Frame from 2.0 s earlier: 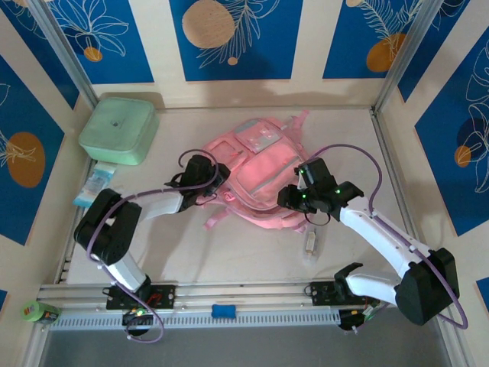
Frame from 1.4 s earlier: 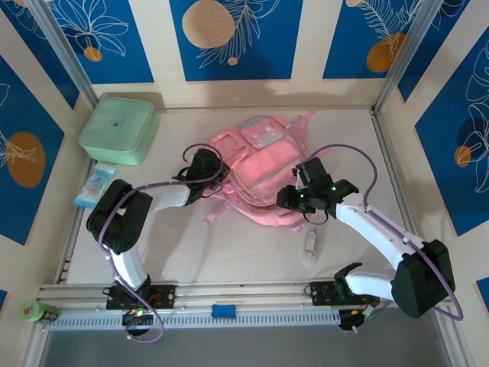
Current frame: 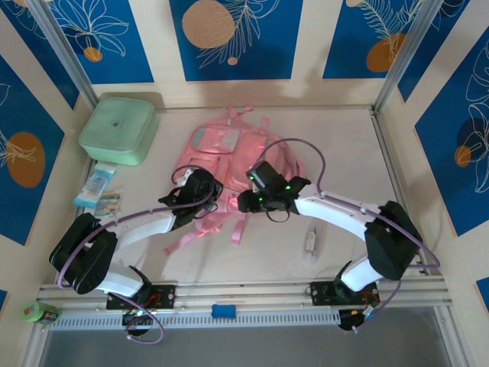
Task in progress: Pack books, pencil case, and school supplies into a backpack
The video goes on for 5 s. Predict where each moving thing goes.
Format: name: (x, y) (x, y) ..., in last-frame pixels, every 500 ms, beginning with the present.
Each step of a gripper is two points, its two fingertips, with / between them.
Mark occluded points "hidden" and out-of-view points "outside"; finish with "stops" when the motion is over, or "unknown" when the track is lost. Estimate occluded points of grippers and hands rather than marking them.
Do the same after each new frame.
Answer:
left gripper: (215, 194)/(216, 197) (215, 194)/(217, 197) (216, 194)/(217, 197) (217, 194)/(218, 197) (218, 193)/(219, 196) (217, 193)/(218, 196) (216, 193)/(217, 196) (212, 189)/(214, 192) (205, 177)/(207, 180) (204, 173)/(206, 177) (203, 170)/(206, 173)
right gripper: (241, 201)/(241, 207) (237, 201)/(237, 207) (232, 202)/(233, 207) (236, 203)/(237, 207) (248, 205)/(250, 208) (253, 204)/(254, 207) (250, 202)/(252, 206) (252, 202)/(254, 206) (257, 204)/(259, 208) (252, 202)/(253, 206) (247, 199)/(248, 203)

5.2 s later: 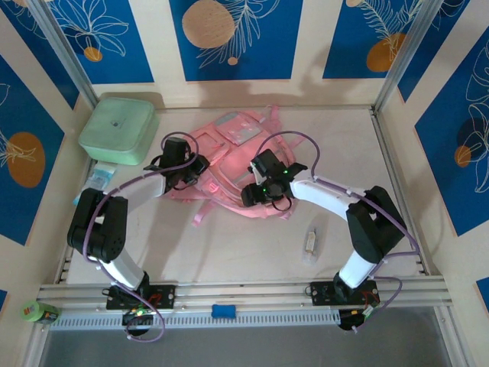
left gripper: (202, 168)/(206, 172) (211, 176)/(214, 180) (220, 184)/(223, 189) (228, 191)/(230, 196) (229, 192)/(231, 195) (228, 191)/(230, 194) (227, 189)/(228, 192) (227, 187)/(228, 190) (225, 184)/(227, 187) (222, 181)/(223, 184) (220, 180)/(221, 183)

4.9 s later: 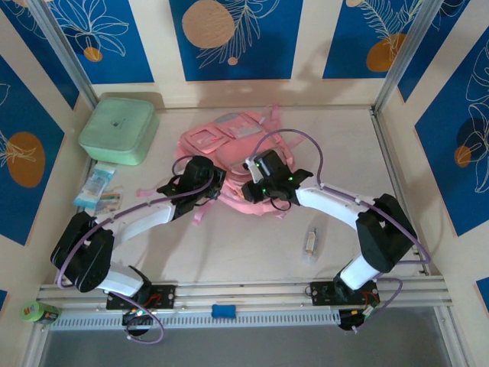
left gripper: (220, 180)/(222, 183) (218, 180)/(219, 183) (215, 179)/(216, 183) (212, 179)/(214, 182) (209, 178)/(211, 182) (216, 177)/(218, 181) stops
right gripper: (244, 193)/(247, 198) (246, 195)/(248, 200) (242, 194)/(244, 198) (235, 192)/(237, 196) (227, 189)/(230, 194) (228, 186)/(230, 191) (231, 185)/(234, 190) (229, 192)/(232, 198) stops

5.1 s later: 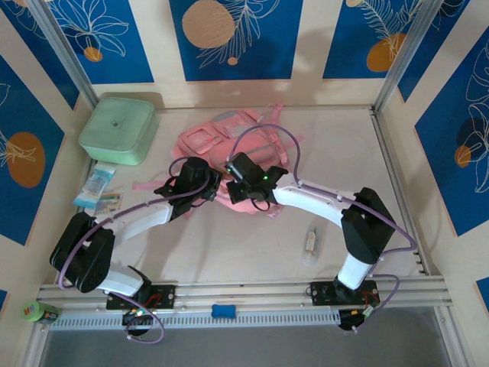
pink backpack: (232, 160) (232, 160) (231, 162) (232, 167) (234, 172) (234, 172) (233, 172) (233, 172) (232, 172) stops
left gripper: (219, 177)/(220, 180) (219, 177)/(220, 180) (212, 178)/(214, 181) (204, 181)/(206, 185) (195, 184)/(198, 189) (208, 191)/(210, 196) (204, 187)/(206, 191) (199, 183)/(202, 187) (194, 180)/(197, 183) (188, 176)/(191, 180) (182, 172)/(186, 177)
right gripper: (230, 193)/(232, 196) (230, 192)/(232, 196) (249, 189)/(251, 193) (244, 195)/(245, 199) (231, 203)/(232, 206) (231, 203)/(232, 206) (242, 202)/(244, 206) (254, 202)/(255, 206) (257, 194)/(258, 198) (258, 185)/(259, 188) (259, 175)/(261, 179)

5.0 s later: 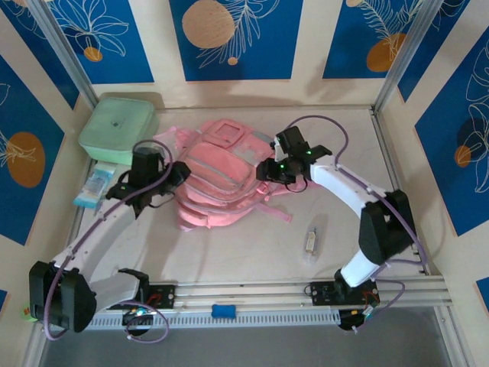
left gripper: (182, 172)/(186, 177) (200, 179)/(203, 183) (212, 175)/(215, 180) (208, 176)/(211, 182) (222, 189)/(225, 195) (242, 188)/(244, 192) (242, 184)/(245, 188) (241, 181)/(243, 184) (234, 179)/(236, 182) (231, 189)/(232, 193) (236, 196)/(237, 199)
right gripper: (259, 175)/(261, 179) (251, 171)/(253, 174) (248, 169)/(250, 171) (244, 172)/(246, 174) (241, 174)/(243, 177) (241, 174)/(243, 176) (240, 173)/(243, 175) (242, 172)/(244, 174) (242, 169)/(244, 172) (247, 163)/(250, 166) (253, 164)/(259, 169)

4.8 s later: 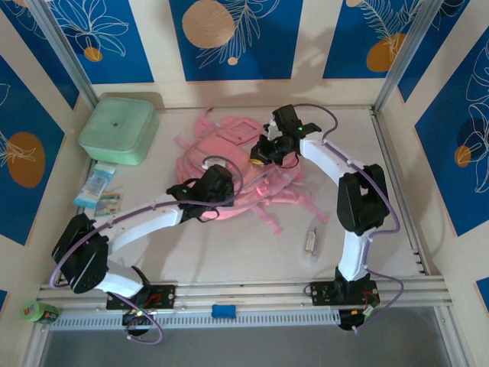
left gripper: (230, 196)/(231, 200) (240, 195)/(241, 199) (237, 195)/(238, 198) (222, 193)/(223, 196) (229, 198)/(230, 201) (216, 200)/(216, 203) (218, 202)/(219, 207) (234, 225)/(234, 231) stops
right gripper: (251, 160)/(253, 163) (254, 168)/(262, 176) (247, 176)/(252, 182) (257, 165)/(260, 169) (249, 178)/(258, 187) (258, 167)/(262, 172) (268, 171)/(282, 179) (288, 216)/(324, 234) (285, 242)/(321, 260) (287, 242)/(316, 257) (290, 242)/(313, 254)

